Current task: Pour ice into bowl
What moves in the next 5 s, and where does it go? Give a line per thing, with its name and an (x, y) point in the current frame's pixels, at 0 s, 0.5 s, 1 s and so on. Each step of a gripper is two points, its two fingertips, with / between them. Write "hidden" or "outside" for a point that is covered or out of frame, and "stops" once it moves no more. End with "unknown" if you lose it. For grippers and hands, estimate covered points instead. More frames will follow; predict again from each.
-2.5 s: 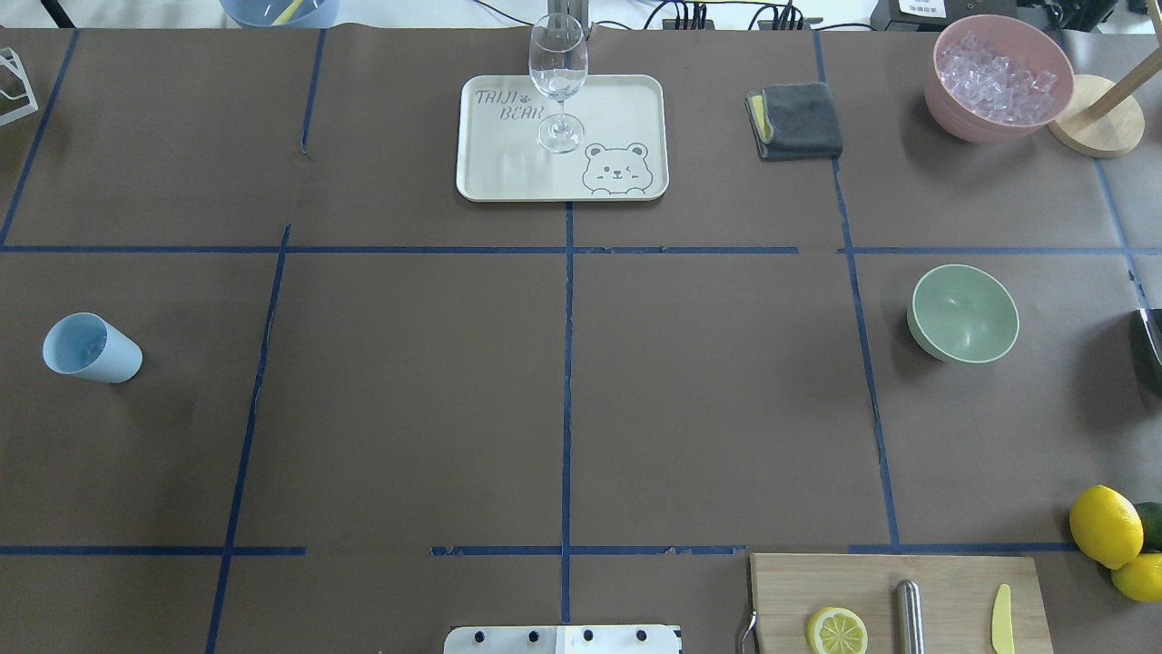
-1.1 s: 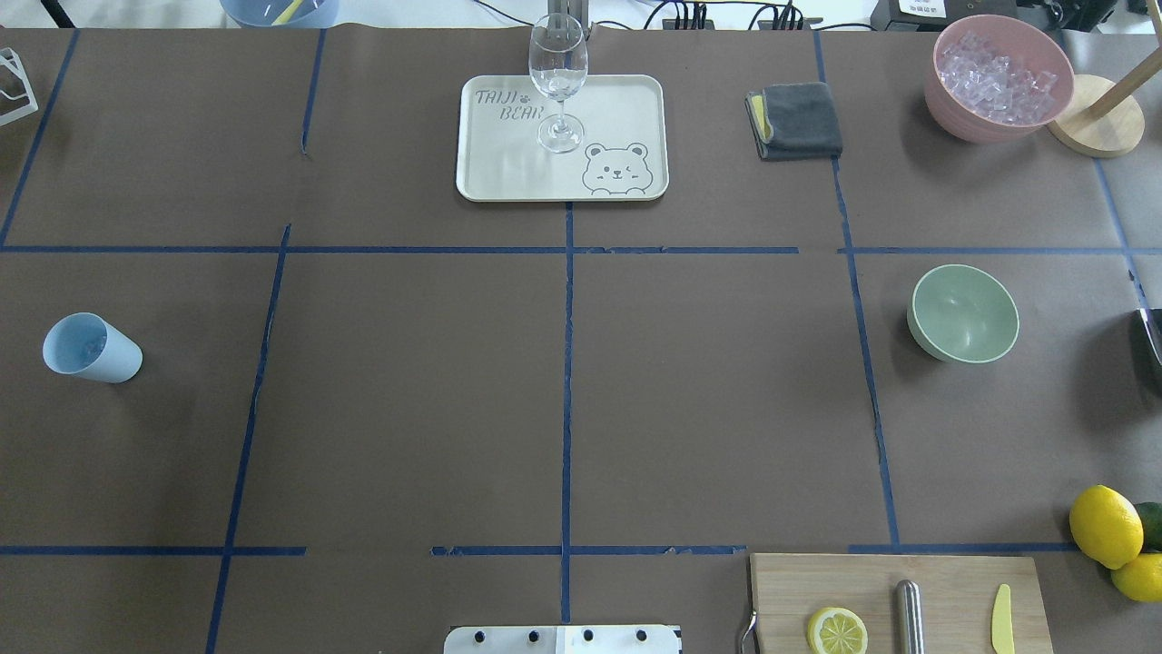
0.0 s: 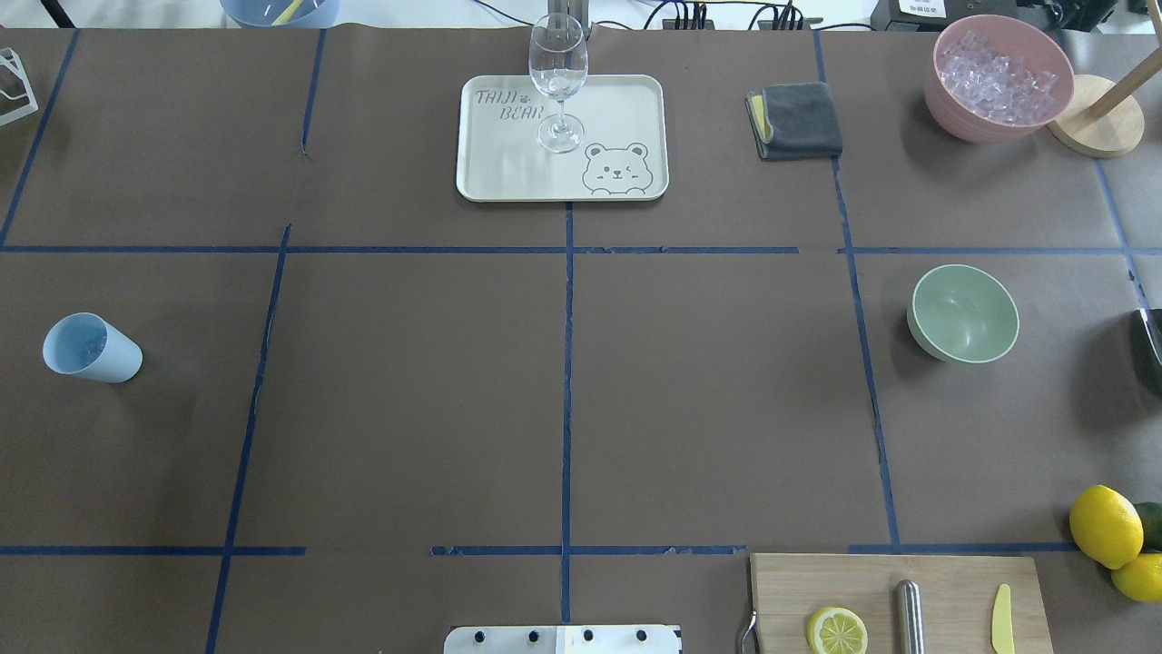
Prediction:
green bowl: (964, 314) (964, 314) (964, 314) (964, 314) (962, 314) (948, 310) (882, 289) (750, 286) (605, 310) (518, 324) (501, 347)
robot's right gripper: outside outside (1073, 302)/(1133, 284) (996, 311)/(1053, 300) (982, 316)/(1007, 312) (980, 303)/(983, 303) (917, 282)/(920, 282) (790, 288)/(793, 288) (649, 319)/(652, 320) (560, 337)/(564, 337) (550, 357)/(553, 358)

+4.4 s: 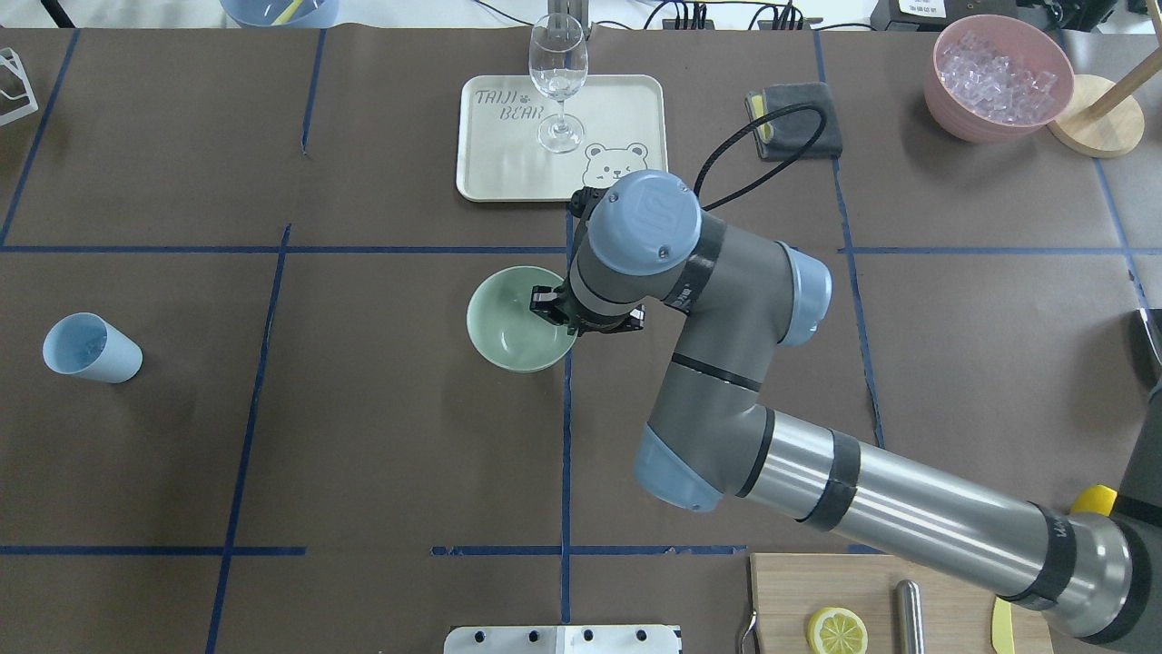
green bowl: (523, 318) (503, 344) stops
robot's left gripper: outside outside outside outside outside outside outside outside outside/(22, 190) (8, 234)/(77, 247) (29, 273)/(100, 283)
robot's right gripper: (572, 331)/(575, 331) (550, 355)/(553, 356) (542, 355)/(565, 358) (559, 277)/(627, 289) (754, 211)/(826, 206) (1001, 174)/(1067, 153) outside outside outside stops

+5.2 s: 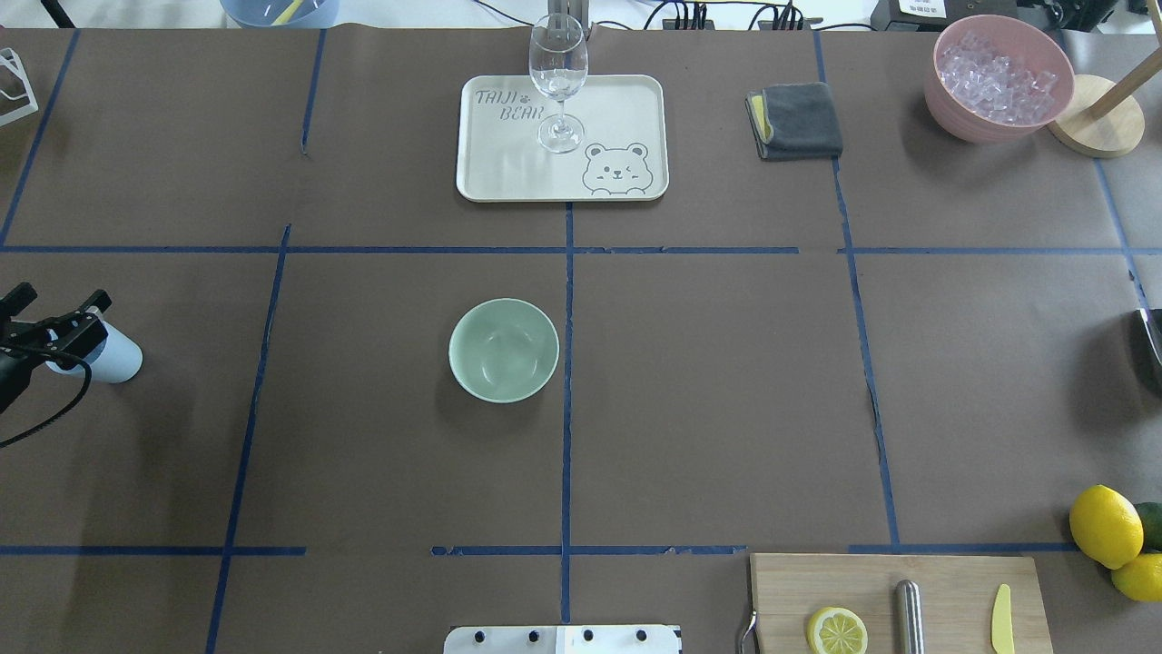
robot's left gripper: (32, 287)/(103, 295) (33, 306)/(104, 313) (36, 315)/(107, 322) (39, 324)/(110, 331) (42, 335)/(112, 342) (44, 339)/(113, 344) (65, 336)/(133, 341) (67, 336)/(135, 340) (69, 341)/(137, 345) (78, 346)/(143, 351) (93, 344)/(140, 348)

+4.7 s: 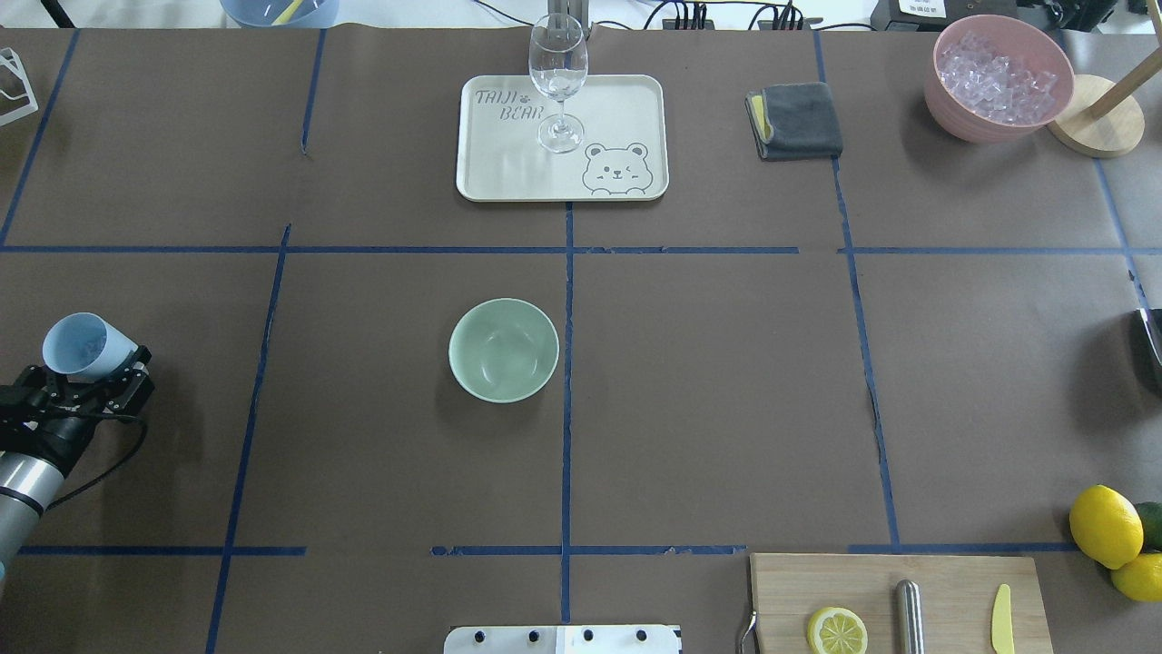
light blue cup: (93, 349) (99, 344) (111, 339) (194, 330) (316, 306) (410, 293) (434, 289) stops
small pile of ice cubes: (102, 352) (108, 350) (120, 347) (198, 336) (316, 311) (404, 296) (425, 291) (426, 289) (453, 313) (480, 336) (499, 352)
robot's left gripper: (81, 346)/(144, 351) (95, 342)/(142, 346) (107, 330)/(157, 342) (180, 318)/(227, 341) (310, 287)/(354, 314) (400, 269)/(437, 302) (412, 257)/(434, 295) (417, 251)/(425, 287) (435, 262)/(429, 294) (438, 268)/(422, 295) (437, 263)/(416, 288)

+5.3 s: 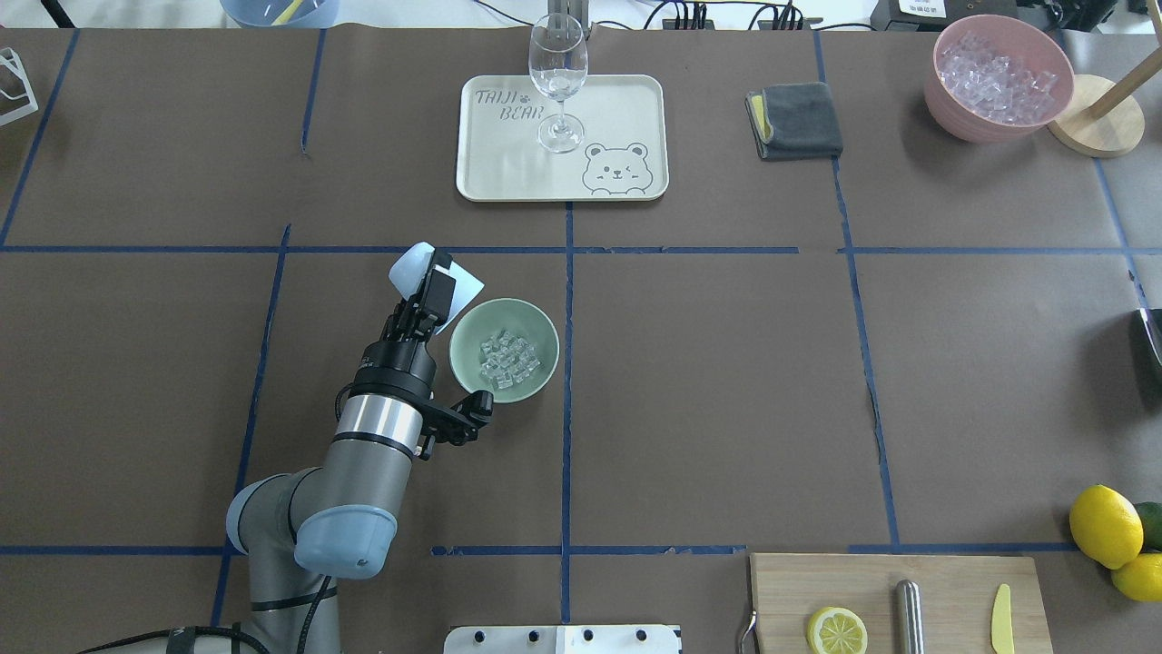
light blue cup: (436, 287) (426, 275) (417, 263) (377, 244) (270, 238) (183, 259) (86, 267) (53, 274) (85, 314) (95, 327) (86, 330)
robot's left gripper: (442, 257)/(419, 281) (443, 245)/(423, 271) (444, 234)/(441, 269) (360, 209)/(380, 255) (248, 202)/(279, 248) (178, 251)/(220, 283) (90, 271)/(137, 283) (48, 274)/(98, 280) (83, 316)/(130, 320) (92, 330)/(139, 334) (82, 331)/(130, 335)

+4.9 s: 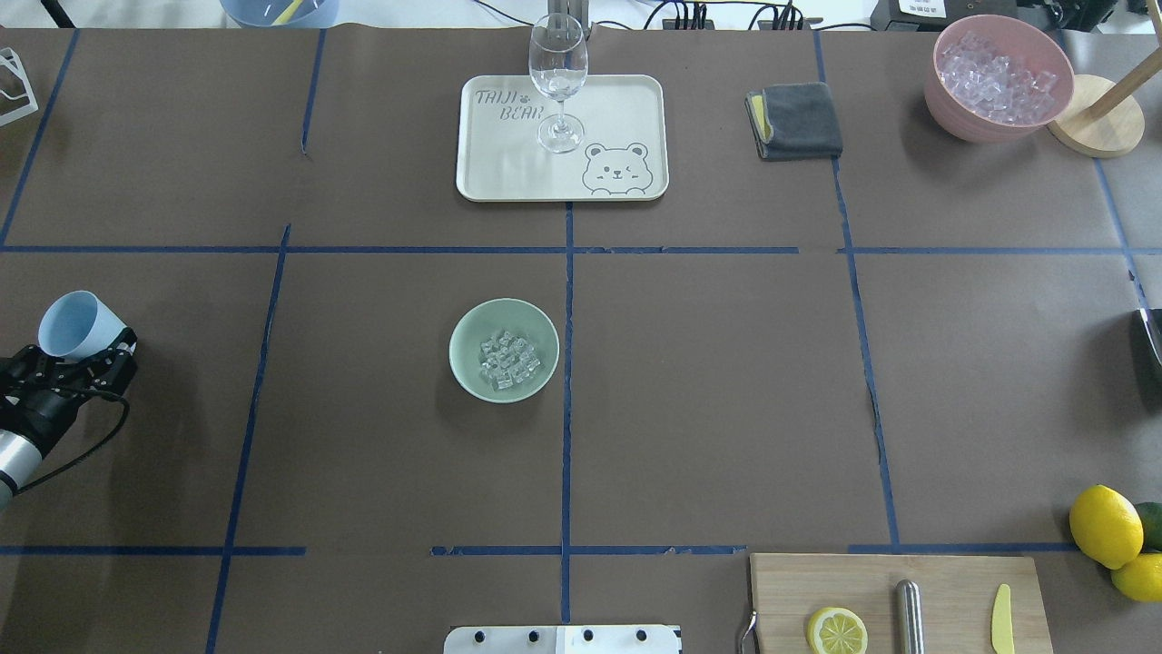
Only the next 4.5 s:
robot's left gripper: (82, 330)/(130, 334) (86, 335)/(134, 340) (73, 334)/(139, 342) (53, 317)/(123, 323) (38, 300)/(109, 305) (57, 287)/(126, 309) (16, 227)/(86, 267) outside outside outside

